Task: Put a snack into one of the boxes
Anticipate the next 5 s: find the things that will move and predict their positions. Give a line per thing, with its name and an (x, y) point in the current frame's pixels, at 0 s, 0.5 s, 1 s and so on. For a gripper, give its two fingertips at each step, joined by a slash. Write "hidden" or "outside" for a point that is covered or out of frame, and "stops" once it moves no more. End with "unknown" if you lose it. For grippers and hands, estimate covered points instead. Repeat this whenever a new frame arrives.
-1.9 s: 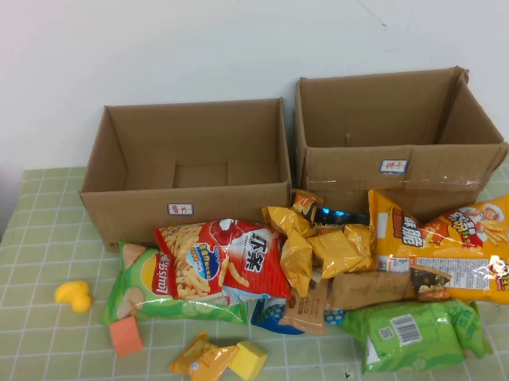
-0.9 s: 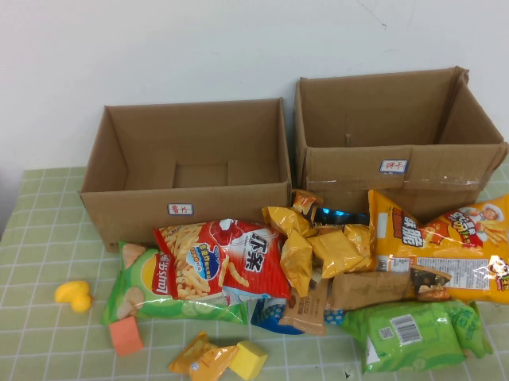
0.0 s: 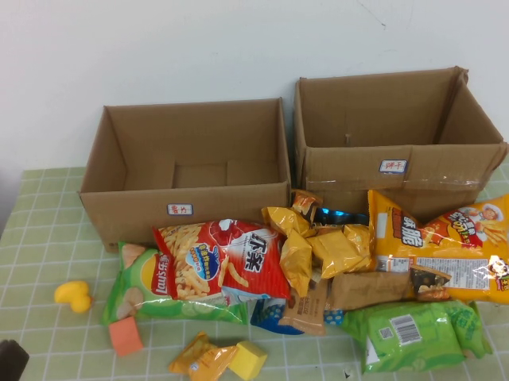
small orange snack packet: (204, 359) (204, 359) (204, 359) hidden hidden hidden hidden (354, 90) (360, 81) hidden hidden
robot's left gripper: outside (26, 342)/(26, 342) (118, 353)/(119, 354) (153, 343)/outside (167, 320)/(200, 357) (160, 316)/(170, 327) (219, 157)/(233, 168) (314, 47)/(328, 57) (311, 48)/(325, 54) (274, 25)/(307, 37) (212, 61)/(212, 61)

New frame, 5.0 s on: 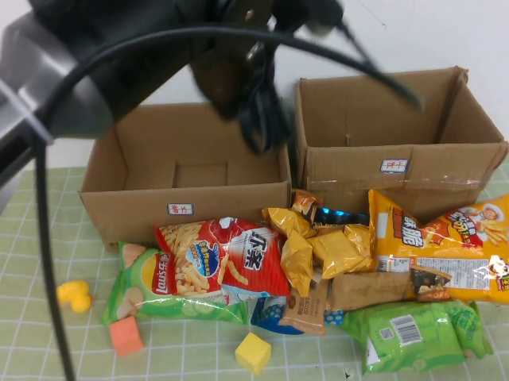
red shrimp stick bag: (224, 260) (224, 260) (224, 260) (224, 260) (231, 254) (206, 188) (181, 121) (184, 129) (194, 155) (202, 176) (202, 176)
small gold snack packet: (287, 221) (287, 221) (287, 221) (287, 221) (295, 221) (277, 238) (260, 255) (256, 259) stops
small gold snack packet: (297, 261) (297, 261) (297, 261) (297, 261) (303, 262) (310, 271) (317, 280) stops
small gold snack packet: (336, 252) (336, 252) (336, 252) (336, 252) (340, 254) (343, 255) (347, 256) stops
robot's left gripper: (212, 61)/(212, 61) (180, 232)/(180, 232) (136, 226)/(172, 236) (156, 249)/(193, 246) (177, 232)/(187, 231) (165, 178)/(176, 181) (95, 72)/(107, 74) (112, 102)/(141, 106) (55, 48)/(68, 52) outside outside

